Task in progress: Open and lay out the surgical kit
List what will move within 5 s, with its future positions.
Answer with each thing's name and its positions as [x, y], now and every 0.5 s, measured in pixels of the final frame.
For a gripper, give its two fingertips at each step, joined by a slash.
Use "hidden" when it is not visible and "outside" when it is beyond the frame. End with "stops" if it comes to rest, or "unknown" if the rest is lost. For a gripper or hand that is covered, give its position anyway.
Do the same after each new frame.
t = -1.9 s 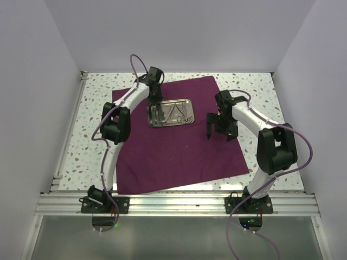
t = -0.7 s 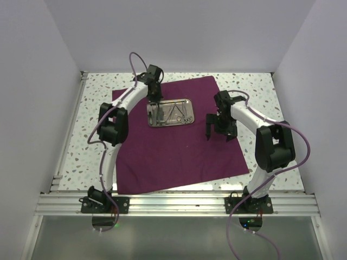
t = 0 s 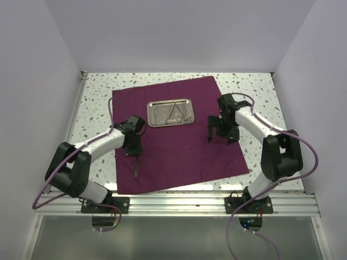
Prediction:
steel scalpel handle: [155, 115] [155, 115] [155, 115] [155, 115] [155, 115] [151, 121] [138, 148] [136, 170] [137, 171] stops
robot's left gripper: [137, 155]/[137, 155] [134, 143]/[144, 142] [154, 101]/[159, 100] [155, 103]/[159, 103] [157, 105]/[157, 105] [157, 104]/[157, 104] [141, 125]/[141, 125] [135, 155]/[141, 154] [149, 117]/[154, 116] [152, 104]/[155, 103] [153, 106]/[154, 106]
robot's right gripper: [209, 142]/[227, 144] [210, 144]/[228, 146] [212, 143]/[230, 145] [212, 137]/[231, 138] [212, 138]/[230, 138] [212, 137]/[230, 138] [210, 139]/[228, 141] [211, 143]/[229, 146] [211, 144]/[229, 146] [213, 137]/[232, 138] [213, 136]/[231, 137]

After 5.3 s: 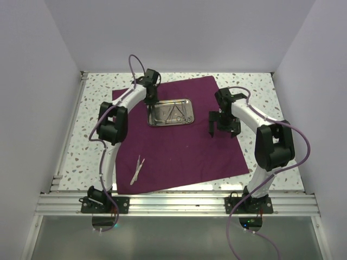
steel scalpel handle: [151, 115] [151, 115] [145, 133] [138, 158] [136, 165] stops
robot's left gripper: [153, 106]/[153, 106] [154, 105]/[154, 105] [146, 104]/[146, 104] [137, 151]/[141, 151] [158, 107]/[163, 107] [166, 110]/[170, 110] [168, 111]/[171, 111] [172, 101]/[175, 101] [170, 104]/[173, 104] [172, 107]/[172, 107] [169, 108]/[169, 108]
robot's right gripper: [213, 136]/[231, 137] [213, 137]/[231, 138] [213, 141]/[231, 143] [206, 126]/[223, 129] [196, 128]/[214, 130] [202, 133]/[220, 135] [201, 134]/[219, 135] [202, 135]/[220, 135] [202, 135]/[220, 135] stops

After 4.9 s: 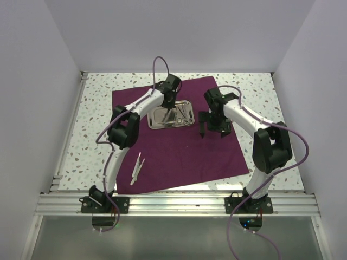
thin steel tweezers: [167, 115] [165, 115] [165, 115] [166, 115] [166, 115] [166, 115] [167, 114] [169, 105] [167, 109] [162, 136] [170, 155]
robot's left gripper: [169, 108]/[169, 108] [168, 96]/[168, 96] [165, 109]/[165, 109] [158, 110]/[165, 111] [166, 115]/[171, 116] [168, 112]/[170, 112] [167, 113]/[167, 113] [169, 102]/[169, 102] [169, 99]/[169, 99] [163, 136]/[163, 136] [171, 156]/[171, 156]
robot's right gripper: [203, 137]/[221, 137] [204, 140]/[222, 140] [205, 146]/[223, 147] [206, 148]/[224, 149] [208, 147]/[226, 148] [208, 145]/[226, 145] [208, 145]/[226, 145] [207, 145]/[225, 145] [207, 146]/[225, 145] [207, 148]/[224, 148] [208, 153]/[226, 153]

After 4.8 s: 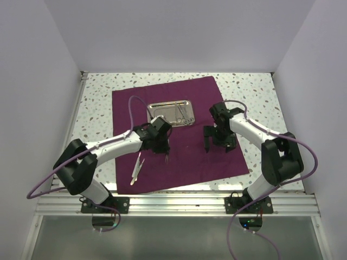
thin steel tweezers: [168, 151] [176, 163] stops
flat steel tweezers: [176, 114] [176, 114] [176, 114] [176, 114] [175, 114] [173, 108] [166, 111] [166, 158] [169, 164] stops
robot's left gripper: [168, 151]/[168, 151] [172, 152]/[180, 151] [176, 113]/[182, 114] [174, 108]/[179, 109] [174, 111]/[175, 111] [172, 106]/[172, 106] [165, 98]/[165, 98] [166, 158]/[166, 158] [176, 152]/[180, 152] [168, 124]/[172, 125] [171, 114]/[175, 116]
robot's right gripper: [207, 151]/[225, 151] [208, 154]/[226, 154] [206, 144]/[224, 144] [213, 135]/[231, 136] [212, 135]/[230, 136] [211, 136]/[229, 137] [210, 136]/[227, 139] [211, 145]/[229, 149] [212, 146]/[229, 150] [213, 143]/[231, 146] [215, 142]/[234, 146]

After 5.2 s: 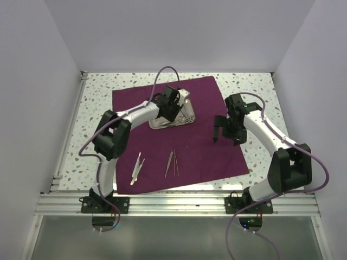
thin steel tweezers: [169, 122] [170, 122] [170, 122] [169, 117] [168, 127] [163, 163] [161, 173] stops
robot's left gripper: [172, 117]/[175, 119] [175, 119]/[178, 122] [177, 120]/[178, 121] [171, 116]/[171, 116] [172, 114]/[172, 114] [167, 161]/[168, 161] [172, 153]/[174, 153] [151, 130]/[152, 130] [149, 126]/[150, 126] [147, 119]/[147, 119] [147, 120]/[150, 120]
robot's right gripper: [215, 141]/[233, 144] [215, 141]/[234, 143] [215, 140]/[233, 142] [214, 139]/[232, 142] [211, 138]/[229, 142] [209, 136]/[226, 141] [209, 137]/[226, 142] [211, 139]/[229, 144] [214, 139]/[232, 144] [206, 123]/[223, 128] [179, 109]/[188, 110]

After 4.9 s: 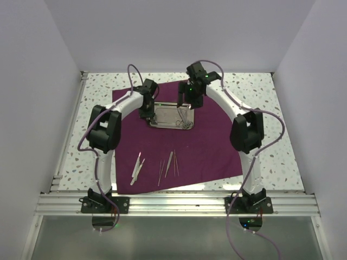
steel scissors: [184, 118] [184, 118] [182, 119] [181, 118] [184, 120] [207, 150] [204, 161] stops
steel ring-handled forceps: [182, 119] [182, 119] [175, 123] [171, 125] stops
robot's left gripper: [147, 119]/[151, 119] [147, 123]/[150, 123] [147, 122]/[149, 122] [147, 122]/[148, 122] [147, 121]/[148, 121] [145, 118]/[148, 118] [150, 113]/[154, 113] [172, 114]/[176, 116] [173, 120]/[178, 123] [175, 121]/[177, 123] [176, 121]/[177, 122]
robot's right gripper: [179, 107]/[191, 108] [183, 115]/[189, 115] [179, 118]/[182, 118] [178, 118]/[179, 118] [180, 115]/[180, 115] [207, 147]/[208, 147] [202, 155]/[216, 154] [203, 150]/[218, 149] [204, 149]/[219, 147] [208, 148]/[223, 147] [211, 146]/[226, 146]

